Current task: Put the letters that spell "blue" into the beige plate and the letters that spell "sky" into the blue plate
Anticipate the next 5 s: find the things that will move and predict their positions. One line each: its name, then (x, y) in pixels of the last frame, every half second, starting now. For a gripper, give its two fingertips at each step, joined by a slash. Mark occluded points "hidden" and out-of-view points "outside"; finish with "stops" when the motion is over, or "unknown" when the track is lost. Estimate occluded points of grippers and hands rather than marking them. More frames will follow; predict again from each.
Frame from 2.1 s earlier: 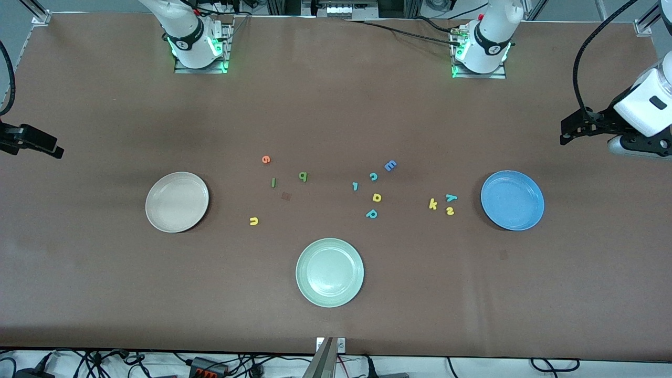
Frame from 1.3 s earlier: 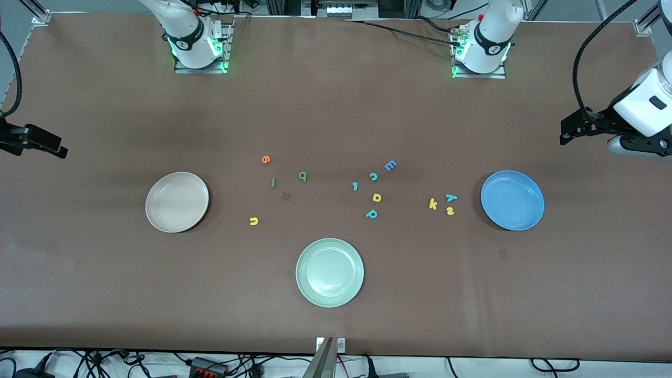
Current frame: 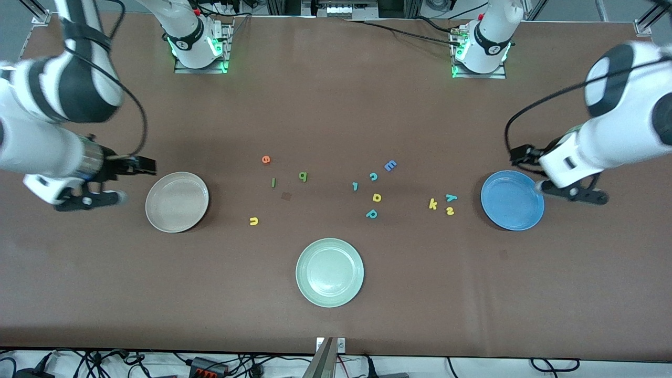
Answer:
robot's left gripper: (514, 163)/(551, 170) (450, 191)/(481, 196) (428, 203)/(456, 208) (429, 205)/(446, 208) (424, 203)/(441, 206) (425, 204)/(439, 207) (429, 206)/(436, 208) (449, 204)/(456, 205) (498, 203)/(505, 203) (493, 200)/(510, 202) (456, 199)/(485, 201)
robot's right gripper: (120, 178)/(155, 173) (188, 199)/(219, 193) (218, 217)/(246, 212) (240, 220)/(266, 215) (245, 219)/(264, 216) (253, 219)/(260, 217) (248, 223)/(254, 222) (249, 224)/(258, 222) stops

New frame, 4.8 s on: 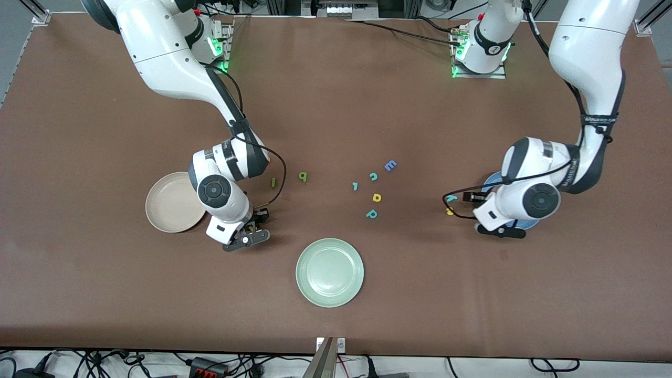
robot's left gripper: (470, 198)/(499, 201) (438, 208)/(465, 207) (442, 212)/(464, 210) (446, 211)/(457, 210) (448, 212)/(454, 211) (458, 211)/(464, 210) (499, 205)/(506, 205) (497, 196)/(514, 195) (464, 192)/(493, 193) (450, 197)/(477, 197) (445, 200)/(469, 200)
robot's right gripper: (248, 228)/(256, 225) (241, 232)/(249, 229) (190, 217)/(200, 217) (178, 195)/(186, 195) (173, 200)/(198, 200) (244, 186)/(272, 188) (260, 182)/(283, 184) (267, 183)/(283, 184) (274, 182)/(278, 183) (272, 185)/(275, 185) (217, 194)/(220, 195)

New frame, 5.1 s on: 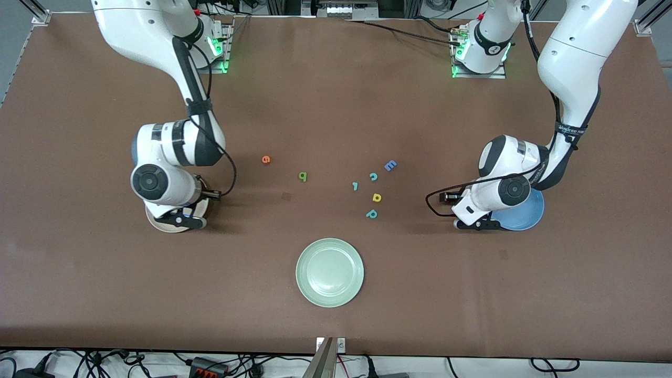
robot's left gripper: (444, 199)/(466, 199) (449, 199)/(461, 199) (450, 199)/(460, 199) (470, 199)/(482, 199) (505, 195)/(516, 196) (496, 198)/(524, 200) (514, 203)/(547, 207) (542, 186)/(581, 191) (571, 162)/(614, 169) (568, 153)/(611, 157) (579, 137)/(625, 140)
robot's right gripper: (205, 194)/(208, 195) (187, 192)/(190, 192) (183, 189)/(205, 191) (224, 173)/(253, 173) (246, 162)/(273, 158) (255, 159)/(281, 153) (253, 163)/(277, 158) (258, 164)/(271, 161) (259, 164)/(267, 162) (259, 166)/(268, 164) (203, 190)/(212, 189)

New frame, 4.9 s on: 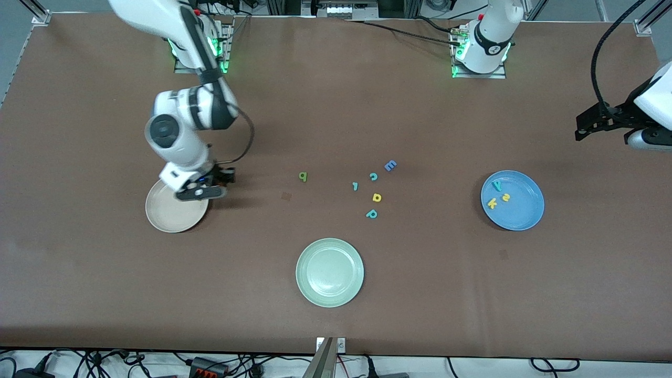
robot's left gripper: (577, 138)/(622, 141) (567, 135)/(609, 140) (564, 135)/(606, 140) (574, 138)/(616, 142) (574, 145)/(616, 148) (580, 146)/(623, 148) (589, 146)/(632, 148) (594, 146)/(638, 147) stops
robot's right gripper: (218, 185)/(227, 184) (159, 193)/(169, 192) (159, 198)/(175, 196) (169, 207)/(199, 201) (244, 193)/(272, 188) (281, 178)/(308, 180) (289, 173)/(315, 177) (295, 172)/(317, 176) (300, 174)/(316, 177) stops

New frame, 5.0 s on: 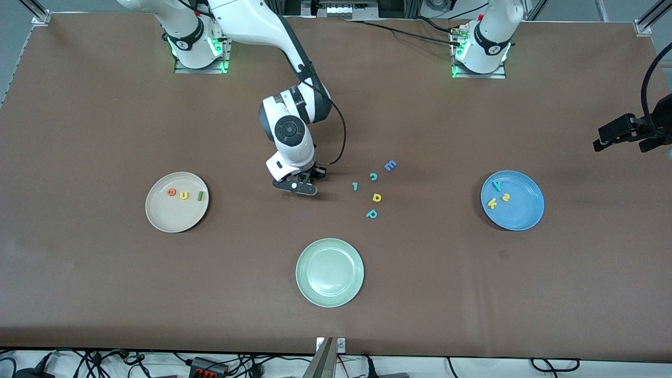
robot's left gripper: (596, 148)/(639, 148) (600, 148)/(641, 149) (610, 146)/(652, 148) (613, 142)/(658, 146) (593, 140)/(638, 146) (575, 139)/(619, 143) (573, 139)/(617, 143) (577, 139)/(621, 142) (573, 140)/(616, 144) stops
robot's right gripper: (303, 178)/(311, 179) (257, 199)/(265, 201) (197, 196)/(205, 197) (181, 190)/(190, 190) (180, 188)/(199, 189) (160, 196)/(189, 199) (155, 199)/(185, 202) (155, 206)/(187, 208) (155, 207)/(187, 210) (136, 203)/(170, 206) (56, 192)/(95, 194)

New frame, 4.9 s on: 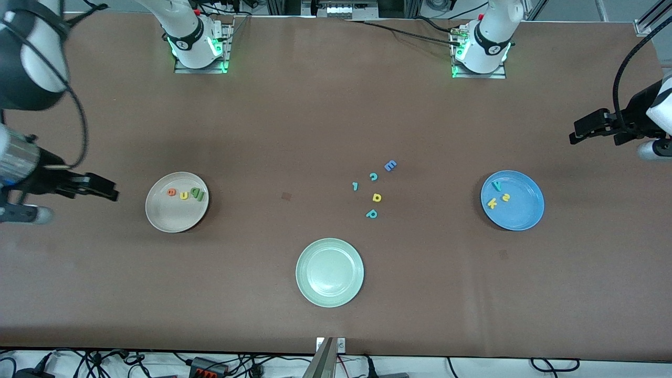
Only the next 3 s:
robot's left gripper: (572, 140)/(613, 141) (570, 140)/(611, 141) (579, 139)/(618, 138) (576, 136)/(614, 137) (571, 135)/(609, 136) (542, 139)/(584, 140) (545, 140)/(587, 140)
robot's right gripper: (74, 195)/(113, 197) (6, 175)/(47, 177) (16, 165)/(59, 165) (28, 148)/(69, 151) (38, 137)/(78, 139) stops

